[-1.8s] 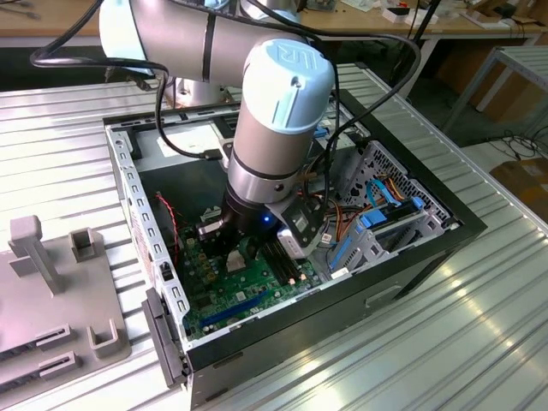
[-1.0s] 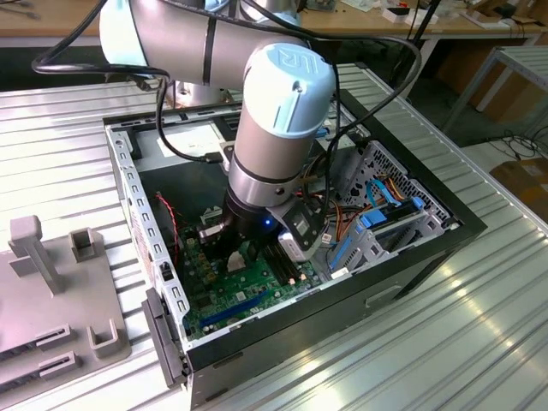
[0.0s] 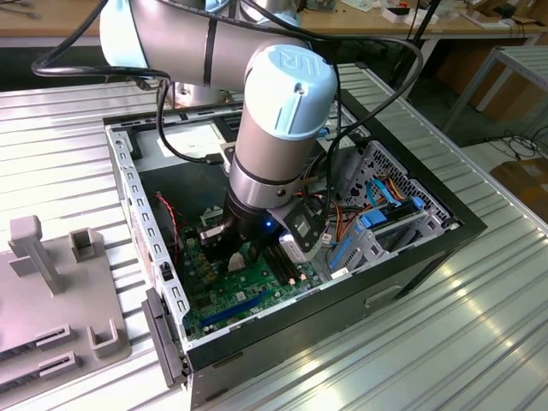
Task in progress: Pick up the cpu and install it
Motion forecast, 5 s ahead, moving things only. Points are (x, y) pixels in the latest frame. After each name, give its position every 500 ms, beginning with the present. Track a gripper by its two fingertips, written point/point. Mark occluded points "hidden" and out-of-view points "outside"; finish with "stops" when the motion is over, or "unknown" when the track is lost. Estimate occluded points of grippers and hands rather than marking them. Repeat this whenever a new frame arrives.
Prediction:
gripper: (251, 258)/(224, 266) (251, 257)/(224, 265) (252, 258)/(225, 266) (254, 261)/(227, 269) (250, 266)/(235, 271) (249, 267)/(238, 270) (249, 267)/(239, 270) (249, 265)/(238, 268) stops

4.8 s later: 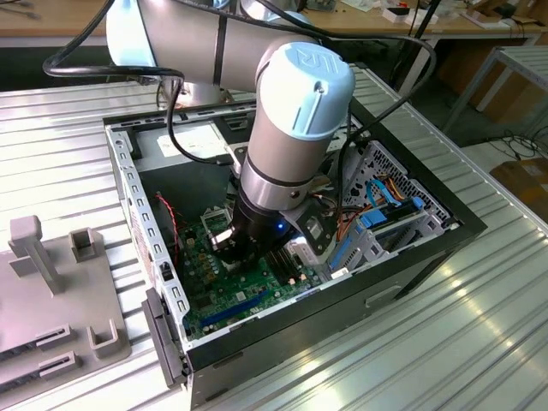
gripper: (251, 263)/(240, 266) (249, 261)/(238, 264) (246, 257)/(235, 260) (242, 258)/(231, 261) (237, 258)/(226, 261) (237, 258)/(225, 261) (241, 257)/(222, 262) (245, 254)/(222, 261) stops

